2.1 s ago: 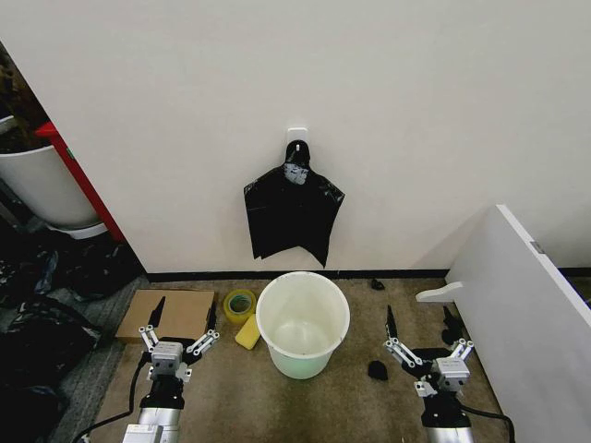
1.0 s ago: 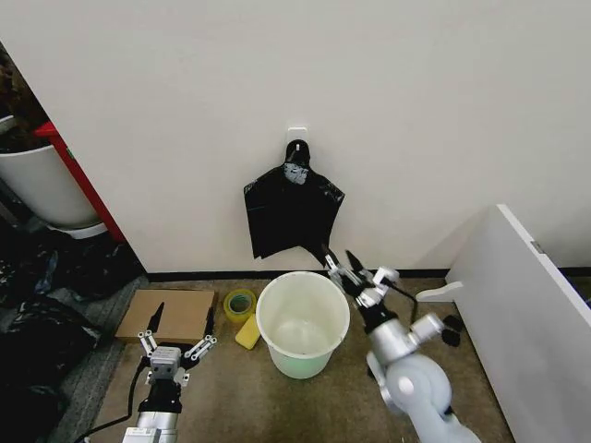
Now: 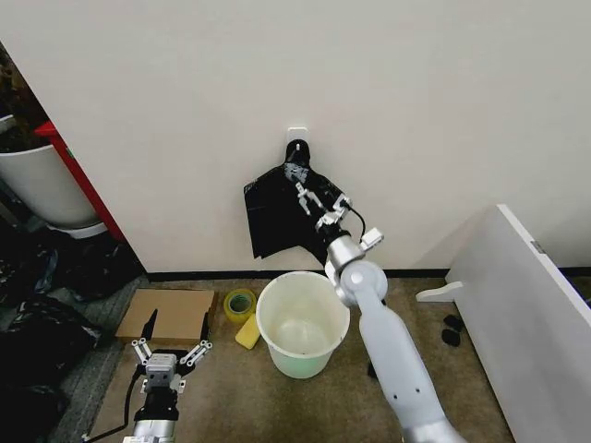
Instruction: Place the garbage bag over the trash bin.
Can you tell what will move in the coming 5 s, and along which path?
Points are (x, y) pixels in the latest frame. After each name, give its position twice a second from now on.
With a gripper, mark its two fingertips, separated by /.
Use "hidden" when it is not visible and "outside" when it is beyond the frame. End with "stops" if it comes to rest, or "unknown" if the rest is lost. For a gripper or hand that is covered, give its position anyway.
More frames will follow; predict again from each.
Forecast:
black garbage bag: (294, 210) (294, 210) (294, 210) (295, 210) (305, 223) (307, 235) (306, 241) (305, 244) (305, 244) (307, 237) (309, 229)
robot's left gripper: (157, 314)/(204, 316) (156, 314)/(202, 315) (155, 314)/(201, 315) (156, 315)/(202, 315) (161, 313)/(207, 314) (165, 311)/(210, 312) (166, 309)/(211, 311) (166, 308)/(212, 310) (173, 302)/(218, 304) (219, 262)/(261, 273) (256, 221)/(293, 237)
robot's right gripper: (308, 191)/(296, 177) (308, 175)/(299, 164) (305, 170)/(302, 166) (299, 182)/(299, 182) (292, 233)/(292, 233) (299, 290)/(299, 290) (297, 321)/(296, 321) (294, 340)/(293, 340) (298, 328)/(298, 328) (318, 283)/(318, 283) (316, 283)/(316, 283)

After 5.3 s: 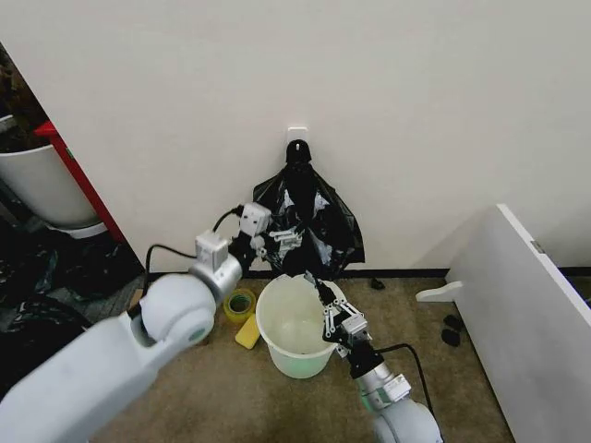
black garbage bag: (310, 225) (310, 225) (310, 226) (309, 226) (305, 228) (301, 230) (296, 230) (293, 229) (291, 230) (286, 232) (292, 257)
robot's left gripper: (268, 204)/(305, 222) (277, 216)/(309, 236) (281, 223)/(304, 235) (289, 227)/(294, 229) (287, 209)/(287, 209) (285, 213)/(285, 213) (273, 218)/(273, 218) (265, 218)/(265, 218) (263, 221)/(263, 221) (260, 220)/(261, 220) (276, 250)/(276, 250)
robot's right gripper: (317, 283)/(317, 283) (322, 280)/(322, 280) (324, 283)/(324, 283) (323, 282)/(323, 282) (332, 280)/(324, 284) (370, 249)/(340, 259) (337, 240)/(304, 258) (311, 234)/(284, 251) (296, 233)/(287, 239) (301, 229)/(301, 229) (325, 237)/(325, 237)

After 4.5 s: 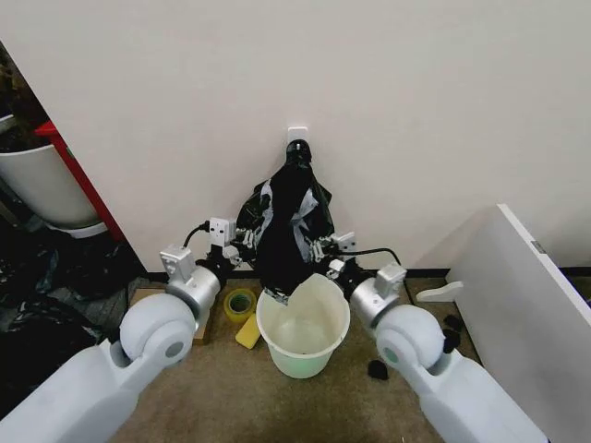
black garbage bag: (286, 232) (292, 257) (299, 282) (297, 300) (301, 307) (303, 317) (304, 326) (302, 326) (297, 330) stops
robot's left gripper: (260, 220)/(261, 220) (276, 250)/(276, 250) (275, 276)/(276, 276) (266, 288)/(266, 288) (262, 305)/(262, 305) (254, 321)/(254, 321) (248, 343)/(248, 343) (245, 337)/(245, 337) (235, 328)/(242, 328) (223, 346)/(249, 350) (204, 331)/(237, 336)
robot's right gripper: (301, 229)/(301, 229) (325, 237)/(325, 237) (331, 270)/(331, 270) (336, 294)/(336, 294) (363, 307)/(363, 307) (371, 331)/(370, 331) (372, 349)/(371, 349) (365, 343)/(365, 343) (365, 342)/(359, 343) (384, 360)/(357, 364) (394, 349)/(357, 353)

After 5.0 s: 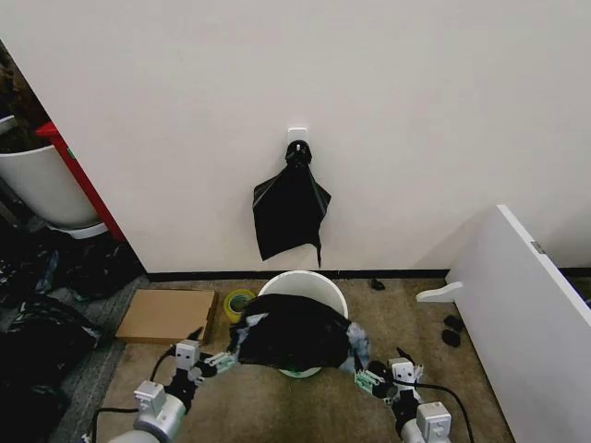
black garbage bag: (298, 334) (298, 337) (297, 338) (297, 338) (297, 338) (297, 338) (298, 337) (309, 331) (329, 316) (315, 320) (293, 335)
pale green trash bin: (301, 322) (301, 322) (301, 322) (301, 322) (301, 322) (301, 322) (304, 321) (321, 316) (348, 307) (340, 317) (318, 330)
robot's left gripper: (204, 331)/(237, 336) (216, 324)/(247, 344) (220, 324)/(247, 353) (182, 317)/(220, 327) (178, 322)/(217, 330) (185, 326)/(224, 334) (188, 328)/(227, 337) (188, 328)/(226, 335) (188, 320)/(226, 325) stops
robot's right gripper: (394, 349)/(357, 353) (392, 341)/(354, 344) (396, 322)/(359, 325) (369, 272)/(341, 284) (341, 274)/(320, 286) (321, 279)/(311, 287) (316, 282)/(316, 282) (332, 279)/(332, 280) (381, 286)/(381, 286) (381, 310)/(381, 309) (357, 322)/(356, 322)

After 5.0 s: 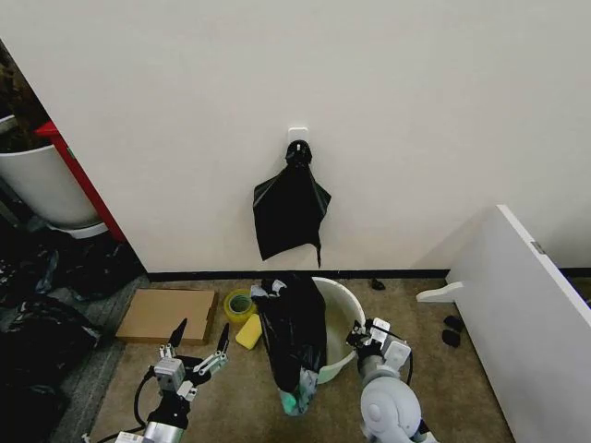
black garbage bag: (293, 335) (295, 331) (295, 330) (295, 330) (295, 330) (295, 330) (299, 330) (301, 330) (302, 330) stops
robot's left gripper: (186, 323)/(225, 327) (191, 325)/(229, 329) (193, 324)/(231, 328) (198, 325)/(236, 330) (200, 327)/(237, 331) (201, 327)/(238, 331) (219, 329)/(256, 336) (235, 322)/(271, 331) (257, 324)/(291, 327) (267, 320)/(299, 323) (269, 324)/(300, 324)
robot's right gripper: (357, 322)/(356, 322) (365, 322)/(358, 319) (386, 298)/(357, 299) (317, 302)/(282, 317) (307, 303)/(284, 313) (303, 305)/(299, 307) (326, 300)/(326, 300) (342, 301)/(342, 301) (342, 303)/(342, 304) stops

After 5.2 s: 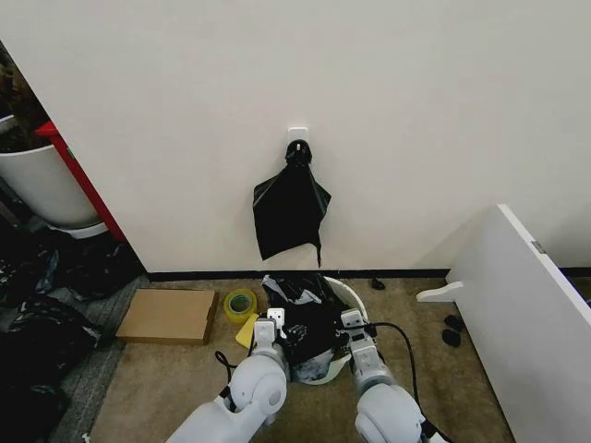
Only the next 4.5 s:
black garbage bag: (306, 326) (305, 320) (304, 314) (304, 309) (305, 307) (306, 305) (309, 310) (314, 314) stops
pale green trash bin: (319, 329) (314, 323) (309, 318) (305, 312) (300, 307) (295, 301) (301, 306) (305, 308) stops
robot's left gripper: (274, 323)/(301, 323) (278, 327)/(288, 326) (276, 321)/(276, 321) (262, 307)/(263, 307) (251, 295)/(252, 295) (251, 298)/(252, 297) (253, 298)/(254, 298) (257, 299)/(258, 299) stops
robot's right gripper: (345, 307)/(345, 307) (344, 306)/(344, 306) (345, 304)/(345, 304) (360, 294)/(360, 294) (378, 301)/(378, 301) (376, 294)/(364, 297) (370, 285)/(337, 304) (344, 307)/(312, 328) (334, 313)/(316, 326) (321, 319)/(321, 320)

